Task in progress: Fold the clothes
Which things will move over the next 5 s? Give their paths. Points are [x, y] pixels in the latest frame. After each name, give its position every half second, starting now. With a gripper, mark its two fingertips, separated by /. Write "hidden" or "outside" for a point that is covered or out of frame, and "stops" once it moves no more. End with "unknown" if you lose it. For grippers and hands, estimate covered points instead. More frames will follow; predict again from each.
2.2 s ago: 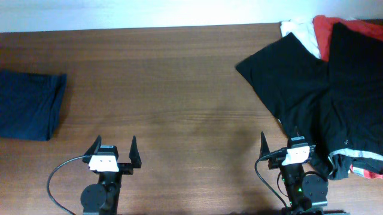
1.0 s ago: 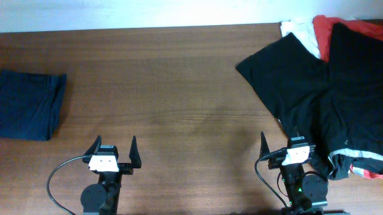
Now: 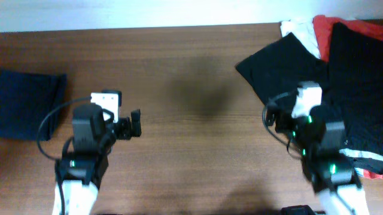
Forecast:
black shorts: [326, 93] [326, 93] [329, 91] [230, 81] [229, 82] [229, 84] [168, 116] [168, 117] [174, 120] [183, 124] [183, 122]
robot's left gripper: [107, 109]/[139, 111] [111, 93]/[141, 95] [111, 93]/[141, 94] [111, 93]/[141, 94] [142, 101]/[168, 105] [179, 136]/[179, 136] [83, 127]/[83, 127] [71, 135]/[93, 120] [73, 134]/[95, 119] [81, 131]/[102, 116] [95, 129]/[106, 123]
robot's right gripper: [269, 99]/[302, 98] [246, 83]/[264, 79] [258, 64]/[258, 64] [166, 32]/[182, 24] [256, 77]/[287, 75] [271, 80]/[303, 81] [263, 79]/[292, 81] [246, 91]/[266, 93] [277, 118]/[277, 118] [289, 137]/[289, 137] [288, 136]/[289, 136]

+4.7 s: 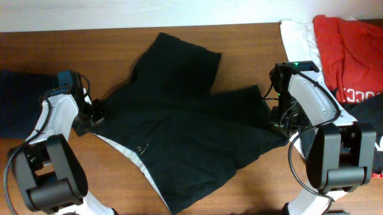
black shorts: [184, 124] [183, 121] [171, 100] [175, 100] [175, 100] [176, 99] [191, 100] [202, 100] stops
robot's left gripper: [91, 129]/[112, 116] [102, 114]/[102, 114] [83, 88]/[107, 75] [114, 109]/[139, 98] [132, 109]/[158, 101] [132, 109]/[158, 101] [132, 109]/[158, 101] [129, 120]/[156, 113] [126, 148]/[154, 140] [131, 174]/[149, 153] [137, 156]/[141, 150]
robot's right gripper: [289, 137]/[289, 137] [283, 130]/[283, 130] [250, 118]/[256, 119] [235, 47]/[258, 47] [207, 52]/[224, 51] [213, 55]/[213, 55] [258, 74]/[267, 76] [266, 87]/[292, 101] [273, 121]/[297, 140] [271, 137]/[290, 161] [271, 136]/[290, 161]

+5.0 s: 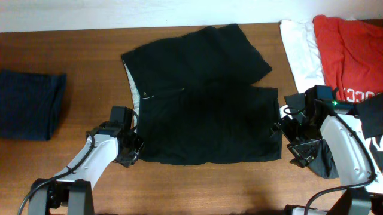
black shorts: [202, 100] [195, 109] [190, 113] [190, 113] [190, 113] [190, 109] [189, 99] [196, 102] [195, 101] [191, 100] [187, 97]
robot's left gripper: [137, 156]/[141, 150] [137, 166]/[137, 166] [123, 172]/[123, 172] [123, 172]/[123, 172] [123, 172]/[123, 172] [123, 172]/[123, 172] [122, 156]/[122, 156] [113, 146]/[113, 146] [119, 128]/[119, 128] [118, 131]/[118, 131] [98, 124]/[103, 110]
robot's right gripper: [271, 136]/[290, 161] [267, 155]/[281, 175] [270, 167]/[276, 175] [261, 157]/[273, 173] [265, 153]/[278, 169] [257, 172]/[265, 182] [270, 143]/[270, 143] [297, 120]/[297, 120] [269, 58]/[269, 58] [242, 52]/[242, 52] [214, 40]/[227, 37]

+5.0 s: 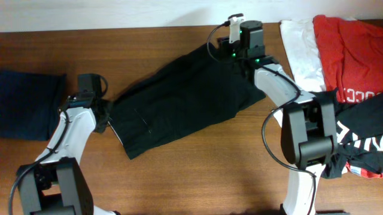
black shorts: [187, 97] [184, 100] [182, 103] [173, 105] [161, 107] [164, 111] [179, 109] [187, 109] [192, 109] [193, 109] [196, 119]
robot's left gripper: [98, 124]/[103, 110] [110, 136]/[123, 112] [129, 128]/[129, 127] [102, 106]/[102, 106] [108, 101]/[108, 101] [107, 99]/[108, 99] [128, 89]/[128, 88] [181, 86]/[182, 86] [187, 85]/[201, 81] [153, 49]/[167, 46] [151, 104]/[163, 101]
robot's right gripper: [214, 40]/[227, 37] [243, 78]/[256, 78] [245, 88]/[255, 88] [216, 79]/[217, 79] [153, 139]/[153, 139] [187, 114]/[187, 114] [219, 122]/[219, 122] [219, 122]/[219, 122] [227, 112]/[229, 111] [215, 87]/[218, 87] [215, 133]/[224, 131]

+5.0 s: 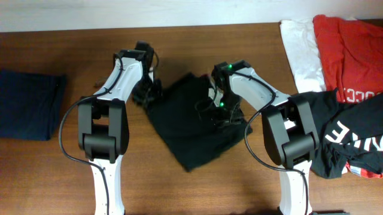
black shorts: [196, 119] [212, 122] [173, 106] [134, 91] [93, 84] [51, 84] [41, 88] [38, 94] stops
robot's left gripper: [151, 104]/[163, 101] [156, 103]/[179, 97] [188, 111]/[199, 110] [118, 79]/[118, 79] [75, 79]/[76, 79] [37, 72]/[37, 72] [10, 77]/[10, 76] outside/[0, 89] [93, 70]/[120, 72] [109, 110]/[137, 107] [94, 124]/[128, 123]
robot's right gripper: [215, 133]/[224, 131] [235, 95]/[245, 92] [234, 94]/[244, 92] [264, 88]/[274, 87] [280, 87]/[291, 88] [279, 88]/[289, 89] [279, 88]/[289, 89] [279, 88]/[289, 89] [254, 86]/[278, 94] [263, 111]/[290, 116] [277, 130]/[309, 131]

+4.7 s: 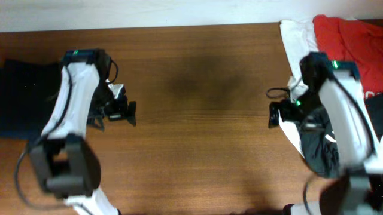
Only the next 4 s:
robot's left gripper: [106, 129]/[136, 125] [90, 134]/[125, 133] [90, 134]/[125, 133] [90, 134]/[125, 133] [90, 134]/[125, 133] [90, 134]/[125, 133] [91, 145]/[127, 145] [105, 134]/[138, 137] [106, 135]/[138, 138]
robot's right gripper: [270, 128]/[300, 131] [279, 131]/[312, 132] [276, 123]/[310, 121] [271, 132]/[304, 128] [266, 131]/[297, 128] stops

